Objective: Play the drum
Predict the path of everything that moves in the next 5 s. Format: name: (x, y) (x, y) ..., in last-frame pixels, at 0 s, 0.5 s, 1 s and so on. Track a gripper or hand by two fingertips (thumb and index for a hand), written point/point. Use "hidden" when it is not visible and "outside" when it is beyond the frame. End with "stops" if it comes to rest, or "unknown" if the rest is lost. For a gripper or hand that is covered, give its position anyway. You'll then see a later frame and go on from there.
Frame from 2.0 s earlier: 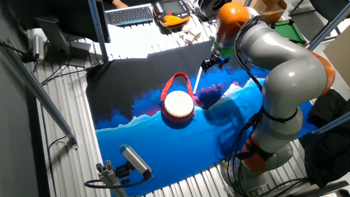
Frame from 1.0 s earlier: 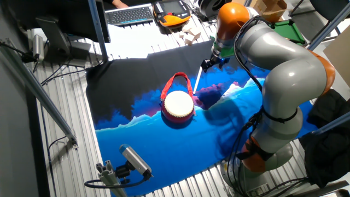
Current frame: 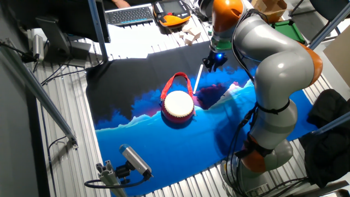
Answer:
gripper: (209, 71)/(213, 70) (211, 70)/(211, 70) (211, 70)/(211, 70) (211, 70)/(211, 70) (211, 70)/(211, 70) (211, 71)/(211, 71) (210, 69)/(210, 69) (209, 66)/(209, 66) stops

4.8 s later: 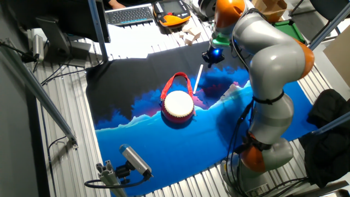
gripper: (209, 66)/(209, 66) (207, 60)/(208, 61) (205, 59)/(209, 60) (202, 60)/(207, 61) (201, 63)/(205, 64) (199, 64)/(204, 65) (200, 65)/(204, 66) (199, 66)/(203, 67) (199, 67)/(203, 68) stops

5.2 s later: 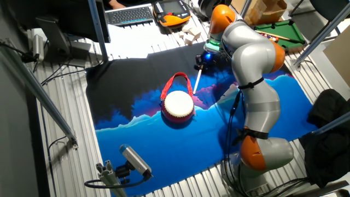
wooden drumstick: (198, 79) (200, 80) (199, 78) (198, 77) (198, 77) (198, 78) (198, 78) (199, 79) (197, 78) (191, 82) (188, 85)
gripper: (199, 69)/(203, 70) (200, 69)/(202, 70) (200, 67)/(202, 68) (200, 66)/(202, 68) (200, 65)/(202, 66) (201, 66)/(203, 67) (201, 67)/(203, 68) (202, 67)/(204, 68) (200, 67)/(202, 68) (195, 70)/(197, 71) (190, 74)/(192, 76)

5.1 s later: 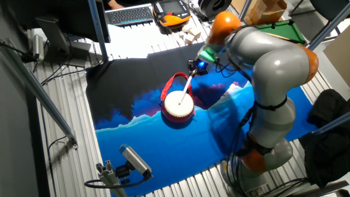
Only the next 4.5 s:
wooden drumstick: (187, 86) (187, 87) (187, 87) (186, 88) (188, 88) (193, 86) (197, 86) (196, 88) (197, 93) (197, 94)
human hand: (114, 9)/(124, 8) (114, 9)/(124, 8) (114, 9)/(124, 8) (114, 9)/(124, 8) (114, 9)/(124, 8) (114, 9)/(124, 8) (114, 9)/(124, 8) (114, 9)/(124, 8) (114, 9)/(124, 8) (121, 5)/(128, 4)
gripper: (190, 74)/(192, 76) (190, 74)/(192, 75) (189, 74)/(191, 75) (189, 75)/(192, 76) (189, 74)/(191, 75) (191, 74)/(193, 74) (194, 73)/(196, 73) (193, 73)/(197, 73) (193, 73)/(198, 73) (198, 73)/(198, 73)

